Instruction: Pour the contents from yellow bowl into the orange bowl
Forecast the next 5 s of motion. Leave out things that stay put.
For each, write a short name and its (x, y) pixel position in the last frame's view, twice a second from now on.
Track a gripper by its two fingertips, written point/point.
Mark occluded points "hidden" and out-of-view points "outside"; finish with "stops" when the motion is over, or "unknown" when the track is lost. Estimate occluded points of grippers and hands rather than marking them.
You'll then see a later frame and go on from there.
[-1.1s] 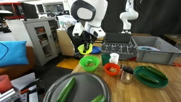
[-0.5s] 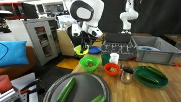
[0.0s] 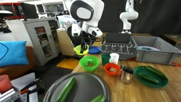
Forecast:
yellow bowl: (81, 50) (81, 50) (81, 50) (81, 50) (81, 50) (78, 50) (76, 50) (76, 51) (76, 52) (79, 52) (83, 53)
gripper: (81, 53)/(81, 53) (81, 53)/(81, 53) (81, 53)/(81, 53) (81, 53)/(81, 53) (81, 53)/(81, 53) (79, 53)/(79, 52) (77, 53)/(77, 53) (78, 53)/(77, 53) (78, 56)/(78, 55) (80, 56)/(80, 55) (82, 57)/(82, 56)

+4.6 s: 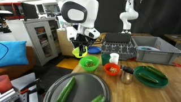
yellow bowl: (80, 52) (84, 53) (88, 55) (92, 56) (92, 56) (93, 55) (98, 57) (100, 63) (98, 69) (96, 73) (94, 77)
gripper: (80, 56)/(80, 55) (83, 57)/(83, 57) (84, 59)/(84, 58) (84, 59)/(85, 59) (84, 58)/(84, 58) (85, 59)/(85, 58) (89, 59)/(90, 59) (90, 64)/(91, 64) (88, 69)/(88, 69) (87, 72)/(87, 72) (86, 74)/(88, 73)

